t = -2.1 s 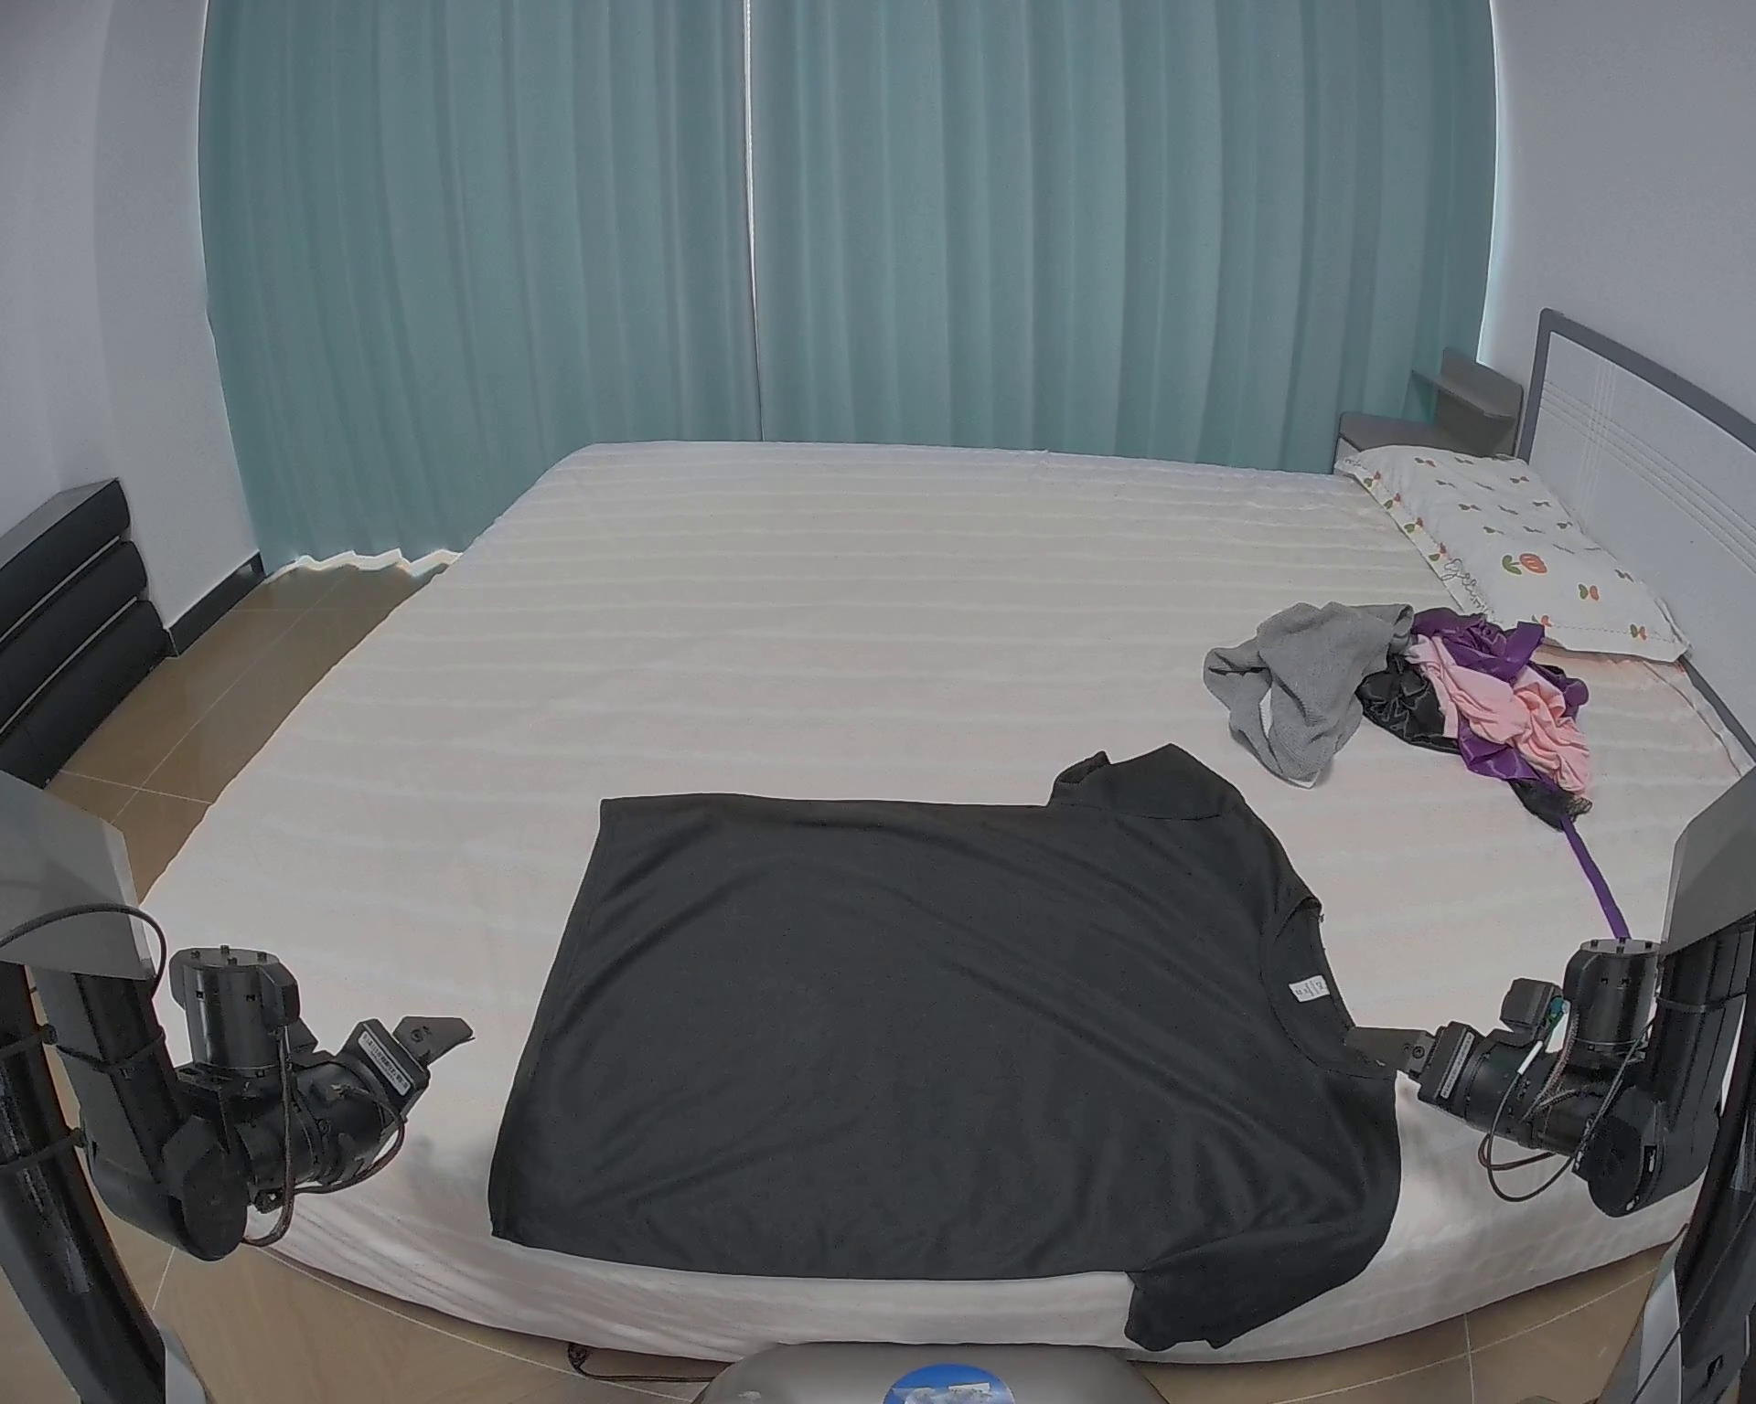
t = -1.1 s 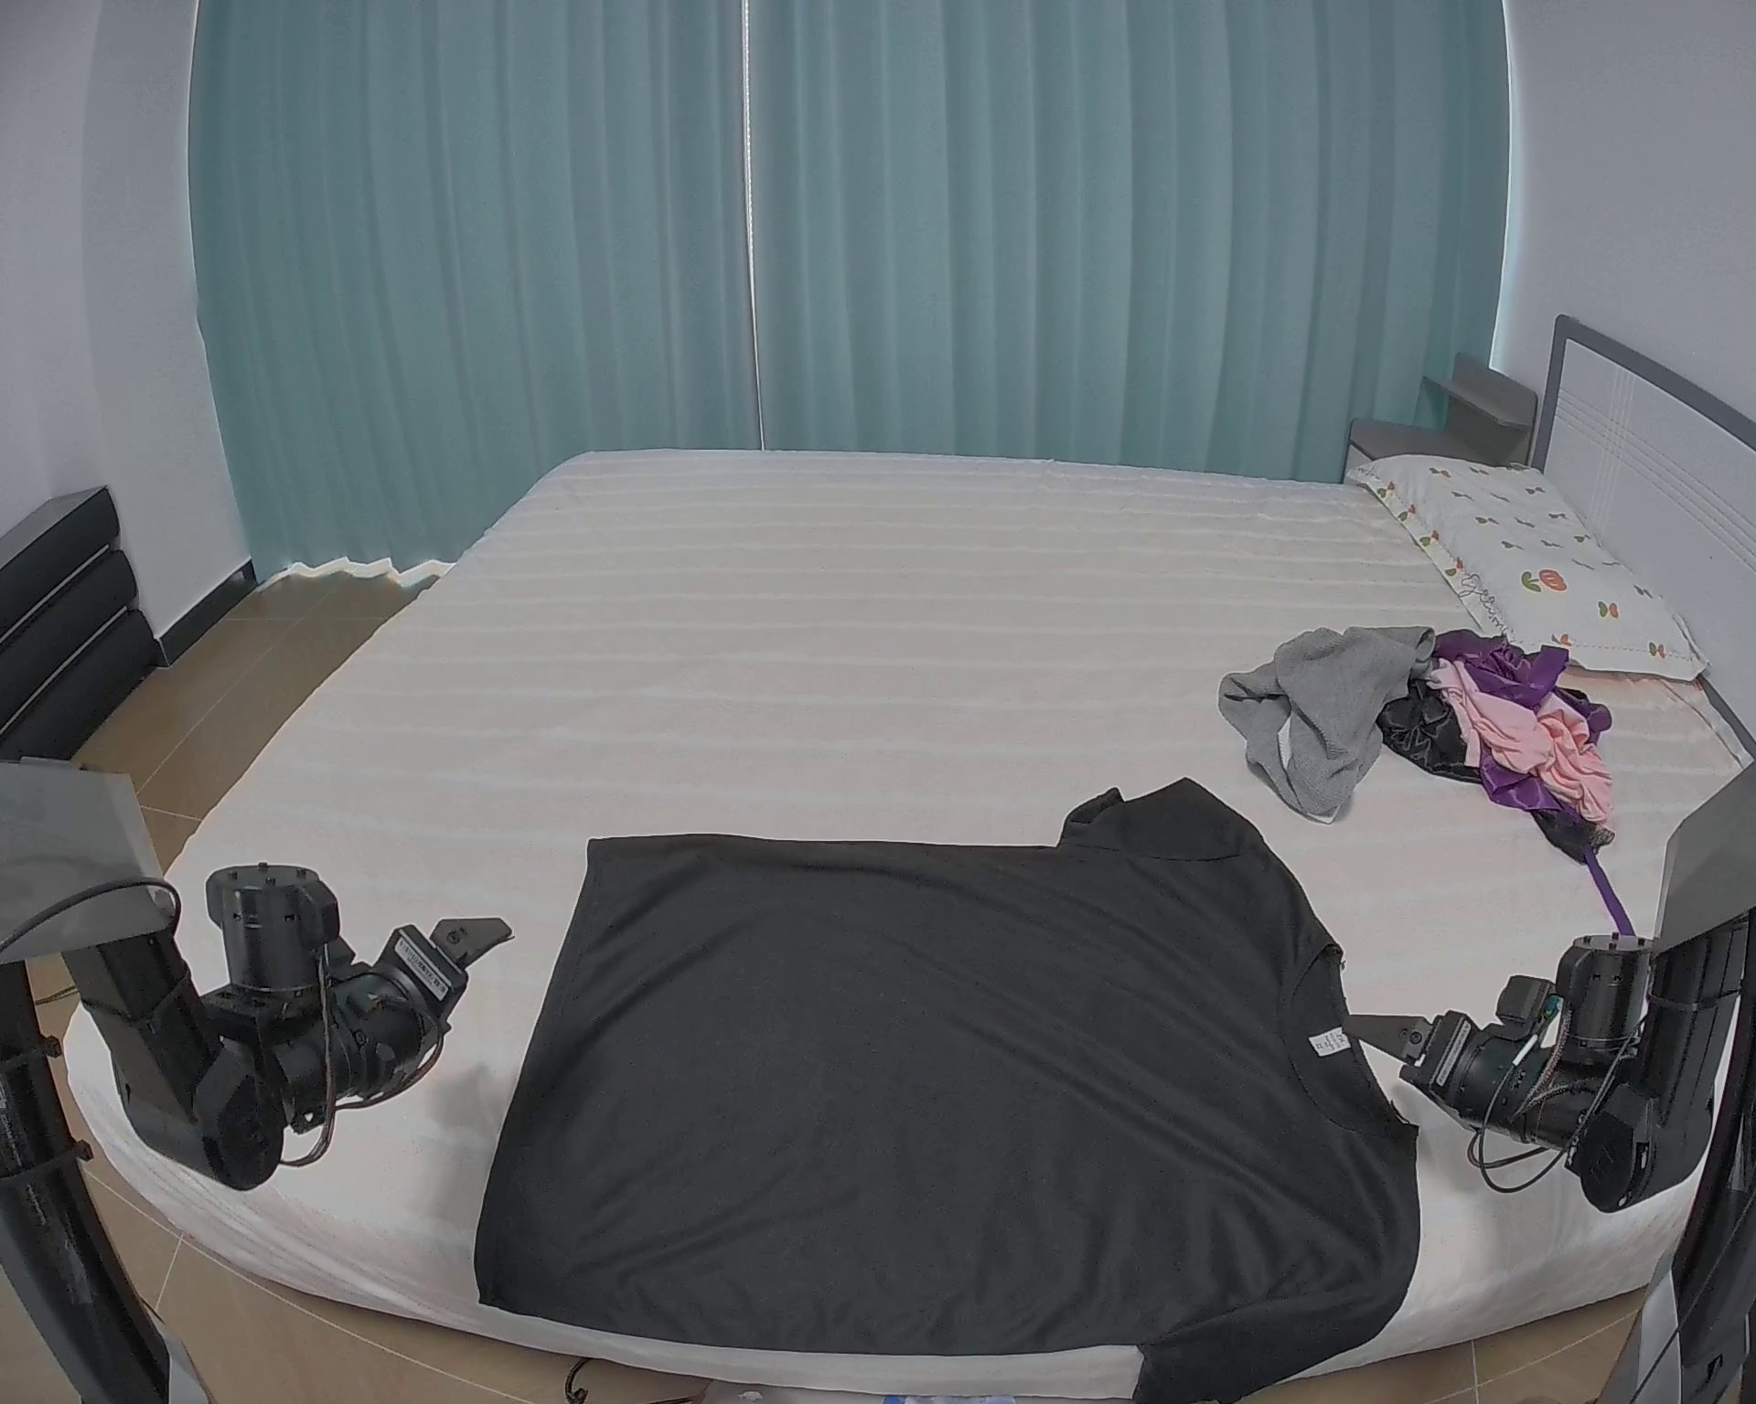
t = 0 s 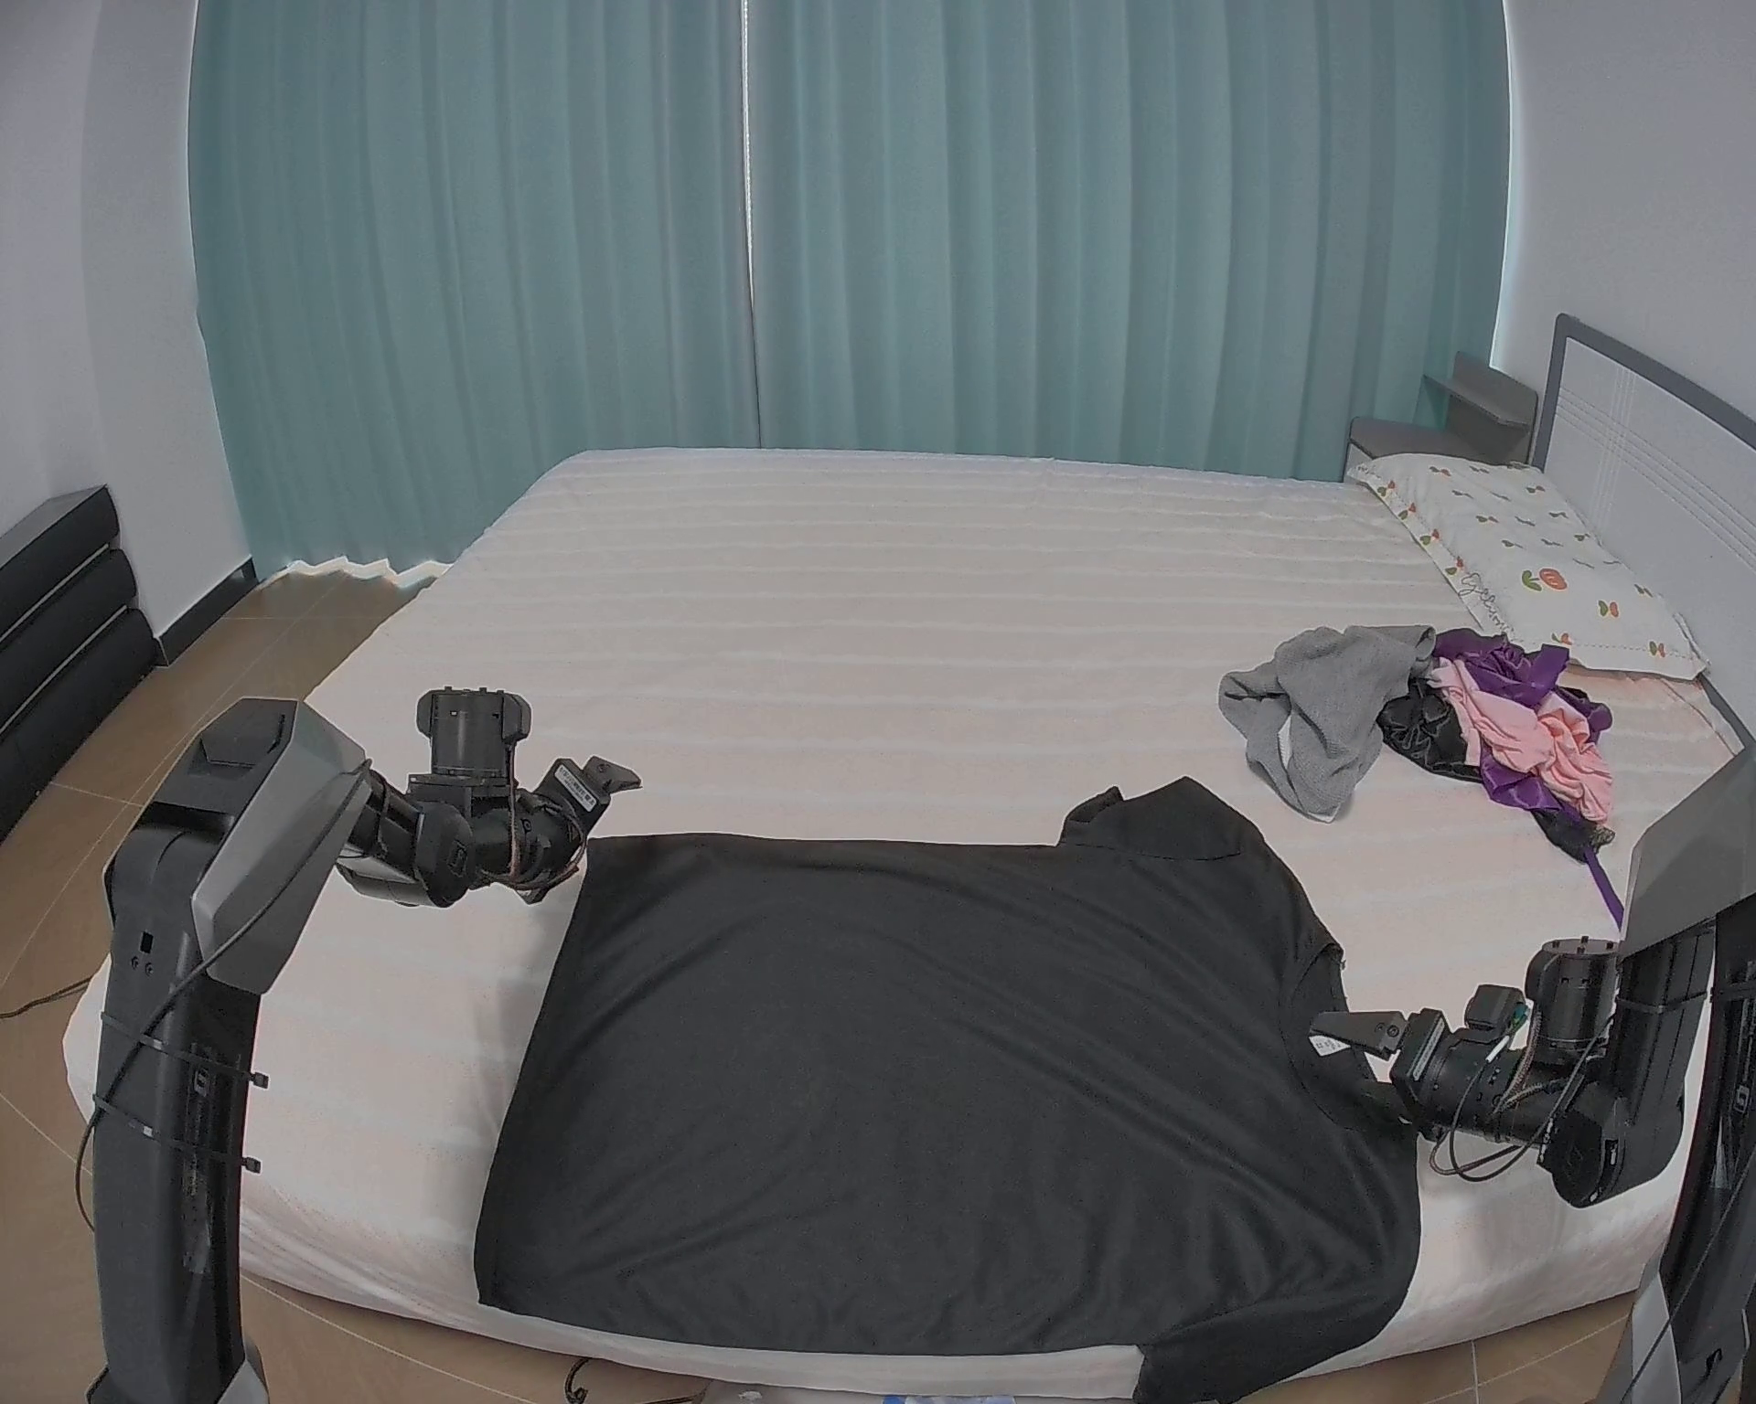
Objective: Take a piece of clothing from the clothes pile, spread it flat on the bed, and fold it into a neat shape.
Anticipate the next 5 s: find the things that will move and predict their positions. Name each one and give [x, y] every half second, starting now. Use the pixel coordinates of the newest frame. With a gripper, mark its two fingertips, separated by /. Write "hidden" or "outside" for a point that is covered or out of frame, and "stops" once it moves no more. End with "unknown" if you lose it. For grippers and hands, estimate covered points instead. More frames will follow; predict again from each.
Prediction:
robot's left gripper: [574, 866]/[634, 785] [599, 845]/[612, 827] [579, 820]/[582, 815] [577, 824]/[580, 820] [577, 829]/[579, 824] [578, 829]/[581, 824] [578, 822]/[581, 817] [579, 803]/[581, 798] [585, 811]/[587, 806] [564, 857]/[612, 772] [523, 902]/[574, 809]
robot's right gripper: [1319, 1027]/[1360, 1088] [1311, 1036]/[1353, 1096] [1297, 963]/[1342, 1020] [1246, 818]/[1303, 881] [1220, 795]/[1284, 851] [1229, 822]/[1254, 843] [1274, 781]/[1277, 784] [1285, 754]/[1289, 757] [1271, 792]/[1274, 795] [1243, 797]/[1306, 849] [1304, 819]/[1363, 881]

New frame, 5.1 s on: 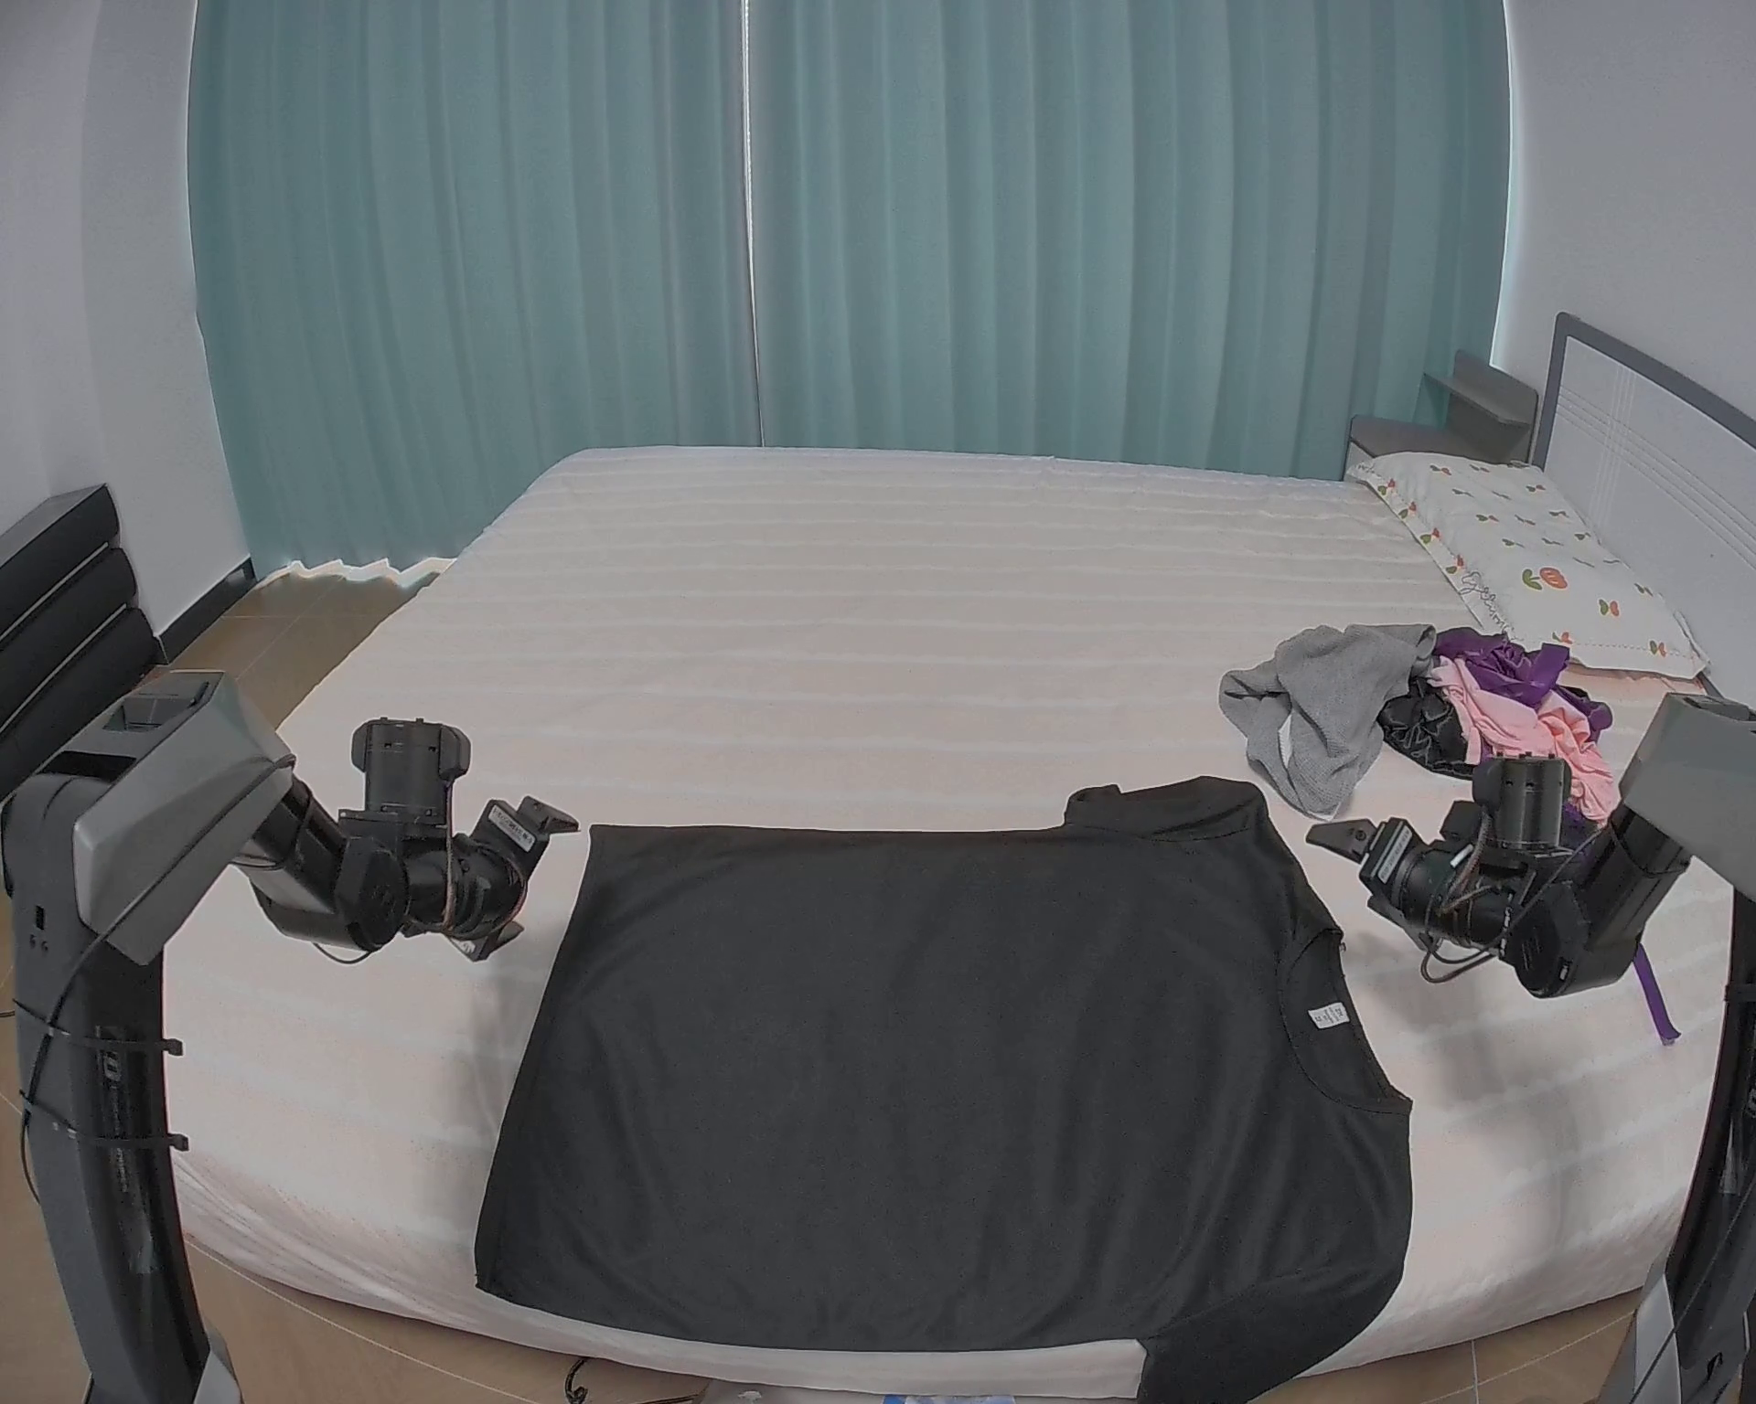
black T-shirt: [969, 1094] [969, 1094] [969, 1084] [969, 1040] [969, 1028] [969, 998] stops
robot's left gripper: [517, 925]/[570, 830] [475, 1059]/[532, 952] [477, 1128]/[532, 1021] [479, 1160]/[539, 1058] [481, 1155]/[540, 1055] [481, 1164]/[559, 1091] [490, 1171]/[586, 1139] [504, 1168]/[604, 1141] [539, 1158]/[562, 1151] [524, 1169]/[530, 1167] [508, 1163]/[514, 1160]
robot's right gripper: [1312, 842]/[1371, 907] [1346, 984]/[1399, 1055] [1362, 1035]/[1409, 1108] [1357, 1050]/[1405, 1121] [1353, 1050]/[1401, 1118] [1350, 1050]/[1396, 1115] stops

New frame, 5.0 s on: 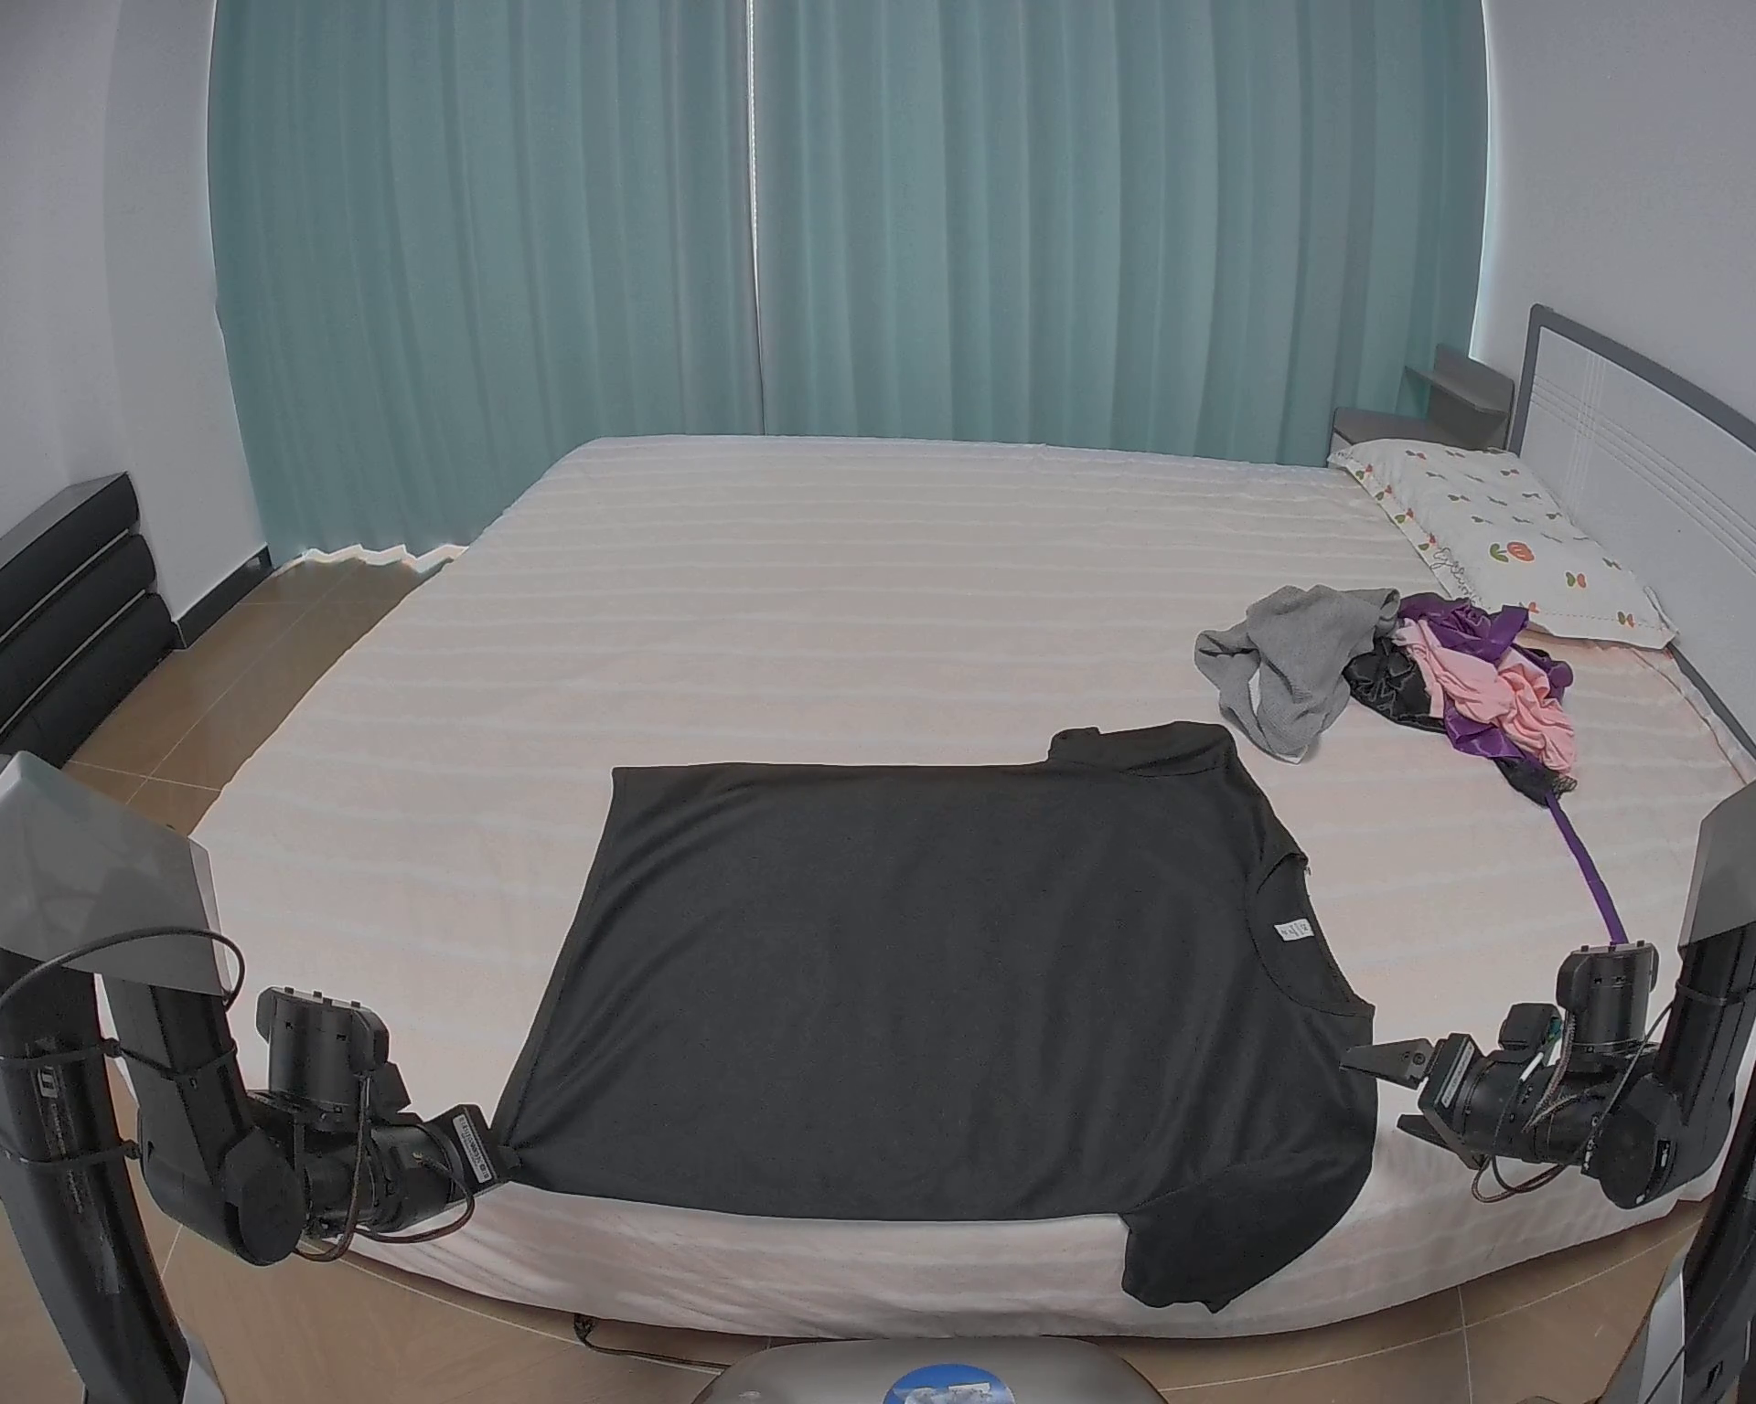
robot's right gripper: [1347, 1063]/[1402, 1124] [1332, 1068]/[1391, 1125] [1351, 1095]/[1360, 1103] [1365, 1040]/[1368, 1043] [1358, 987]/[1361, 991] [1336, 976]/[1391, 1036] [1326, 1092]/[1381, 1125] [1287, 1143]/[1349, 1166] [1291, 1128]/[1350, 1157] [1294, 1134]/[1344, 1157] [1345, 1150]/[1348, 1152]

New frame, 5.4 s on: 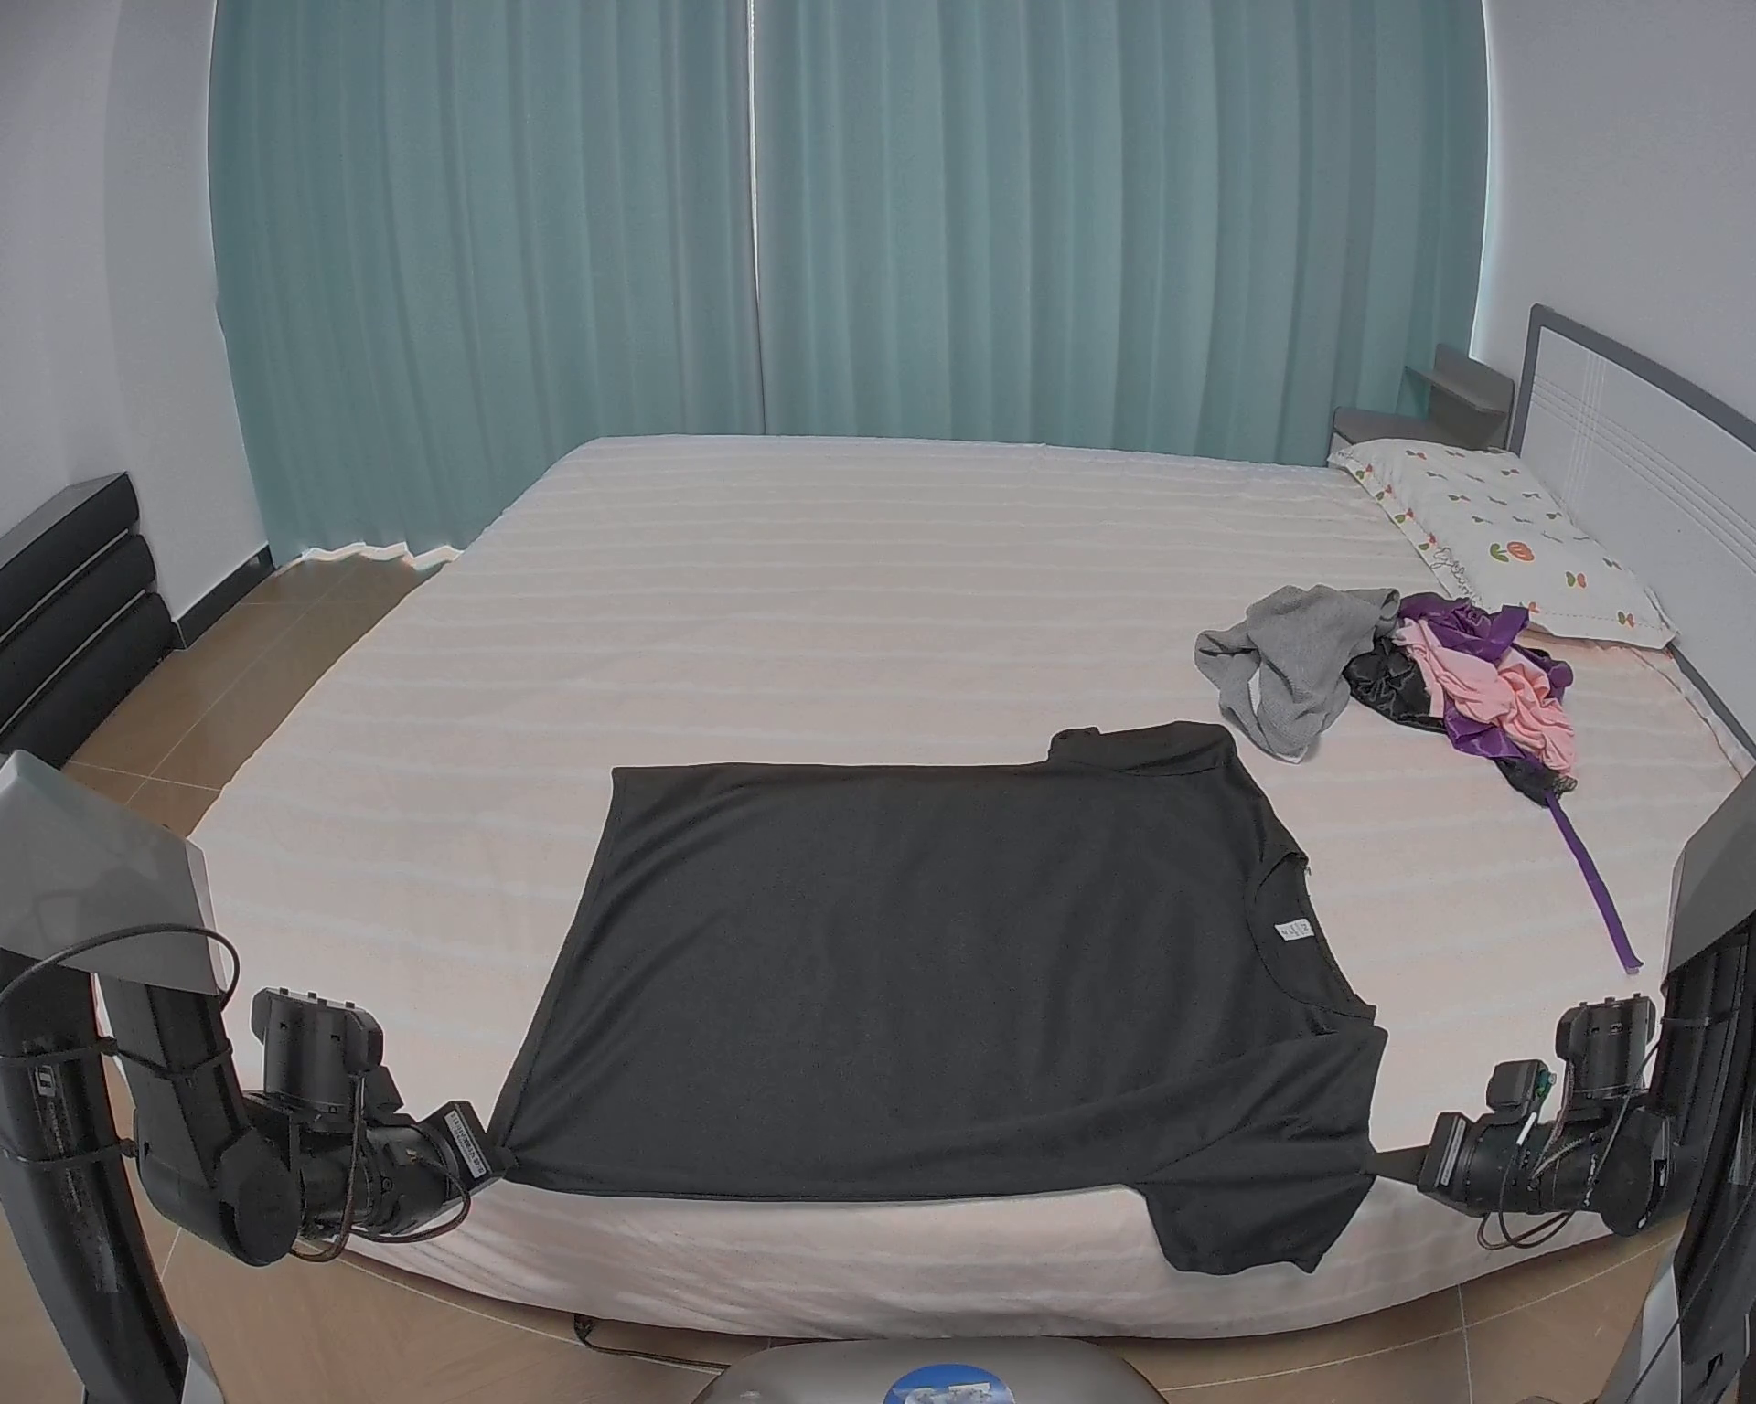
black T-shirt: [966, 984] [969, 993] [972, 1005] [976, 1023] [980, 1041] [982, 1041] [982, 1001] [979, 981] stops
robot's left gripper: [505, 1164]/[510, 1161] [492, 1158]/[498, 1155] [490, 1189]/[496, 1187] [490, 1227]/[496, 1225] [481, 1261]/[488, 1260] [474, 1245]/[481, 1245] [459, 1094]/[465, 1091] [470, 1030]/[475, 1027] [471, 1026]/[476, 1022] [479, 1029]/[484, 1026] [501, 1015]/[507, 1011]
robot's right gripper: [1365, 1166]/[1368, 1167] [1389, 1210]/[1393, 1211] [1403, 1228]/[1407, 1228] [1414, 1251]/[1418, 1251] [1423, 1262]/[1427, 1262] [1433, 1261]/[1437, 1260] [1443, 1126]/[1447, 1127] [1430, 1064]/[1434, 1065] [1434, 1021]/[1438, 1022] [1423, 1020]/[1426, 1021] [1396, 1003]/[1400, 1005]

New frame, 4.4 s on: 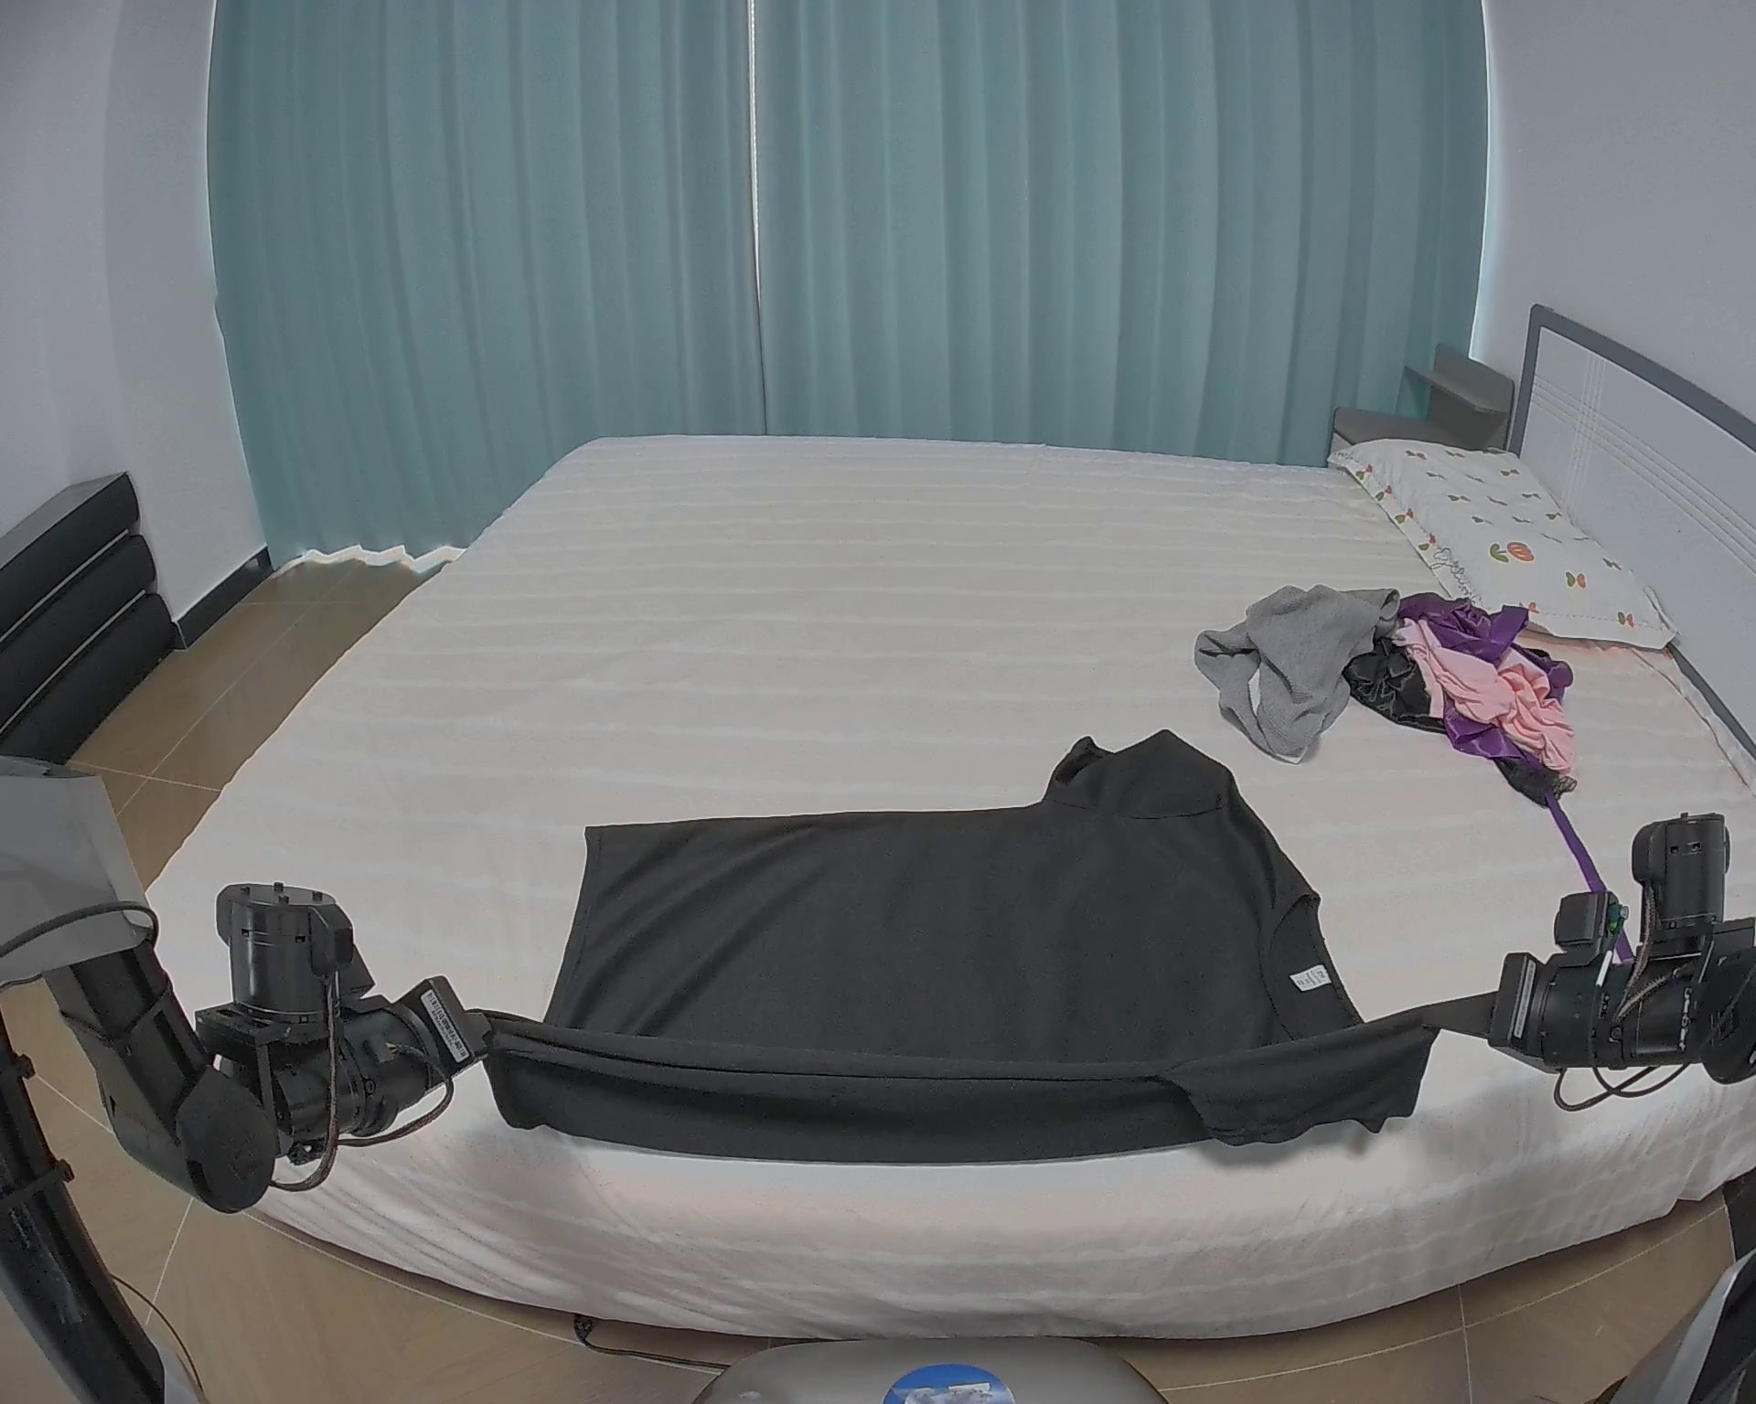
black T-shirt: [977, 979] [977, 982] [977, 982] [977, 982] [977, 982] [977, 987] [978, 1012] [979, 1037] stops
robot's left gripper: [476, 1030]/[481, 1026] [496, 1017]/[502, 1014] [519, 1018]/[524, 1014] [532, 1021]/[537, 1017] [501, 1048]/[581, 979] [465, 1023]/[529, 935] [462, 1029]/[526, 937] [533, 1087]/[608, 991] [549, 1101]/[637, 1021] [535, 1054]/[606, 960] [517, 1030]/[584, 934]
robot's right gripper: [1428, 1020]/[1432, 1022] [1403, 1006]/[1407, 1008] [1374, 997]/[1378, 999] [1356, 1013]/[1359, 1015] [1314, 977]/[1376, 1021] [1314, 981]/[1371, 1040] stops

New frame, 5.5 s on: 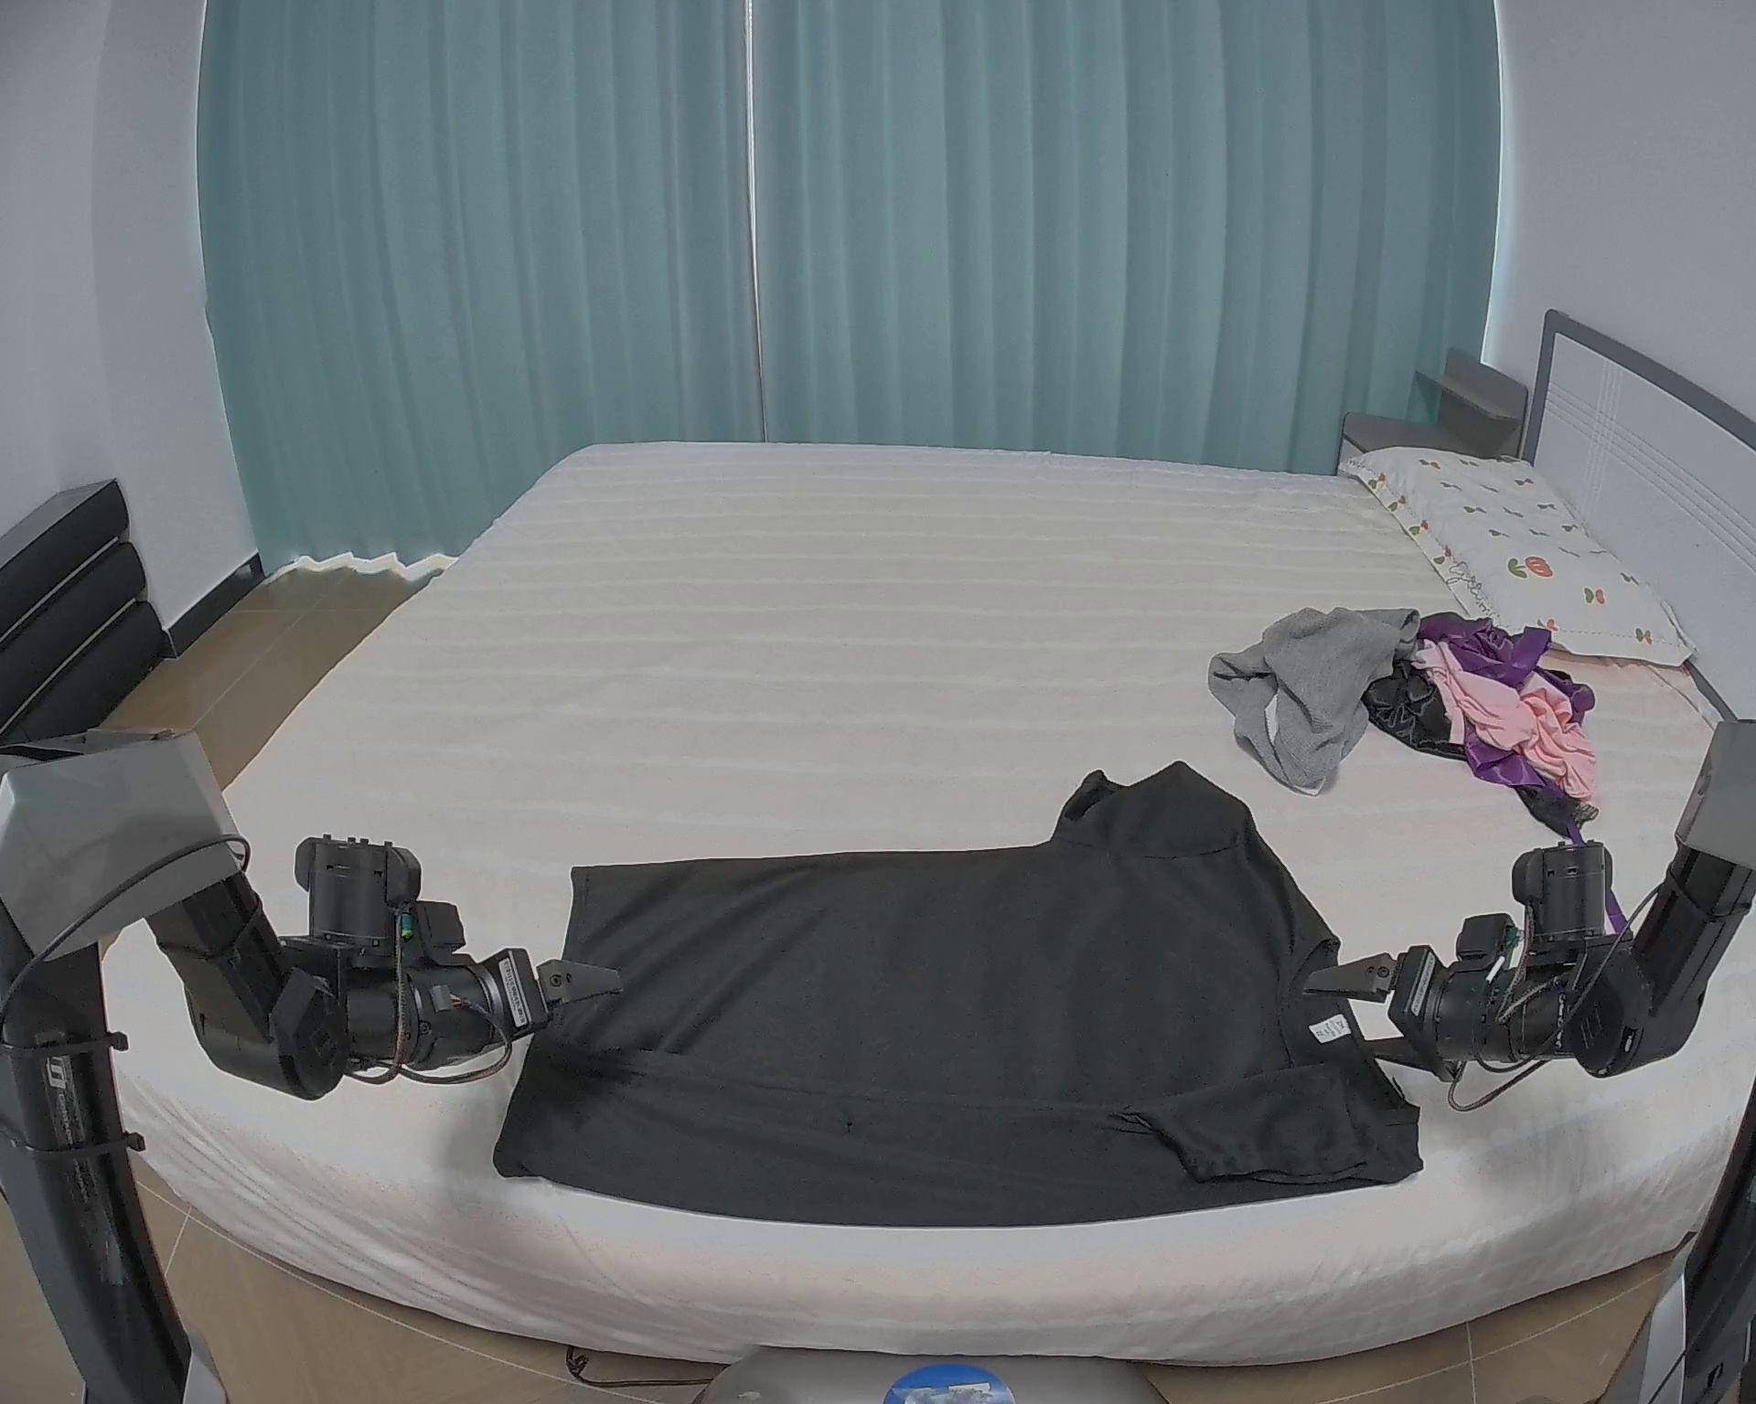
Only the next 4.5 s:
robot's left gripper: [528, 1022]/[613, 984] [532, 1044]/[610, 1022] [554, 1041]/[578, 1034] [535, 1038]/[540, 1036] [528, 1041]/[554, 1031] [498, 1045]/[572, 1003] [496, 1043]/[569, 1001] [491, 1037]/[565, 993] [511, 1037]/[586, 992] [524, 1059]/[603, 1017]
robot's right gripper: [1309, 991]/[1367, 1051] [1302, 997]/[1360, 1055] [1301, 998]/[1359, 1057] [1301, 1001]/[1359, 1060] [1298, 1008]/[1357, 1058] [1264, 1016]/[1327, 1052] [1263, 1052]/[1323, 1073] [1315, 1056]/[1318, 1058] stops

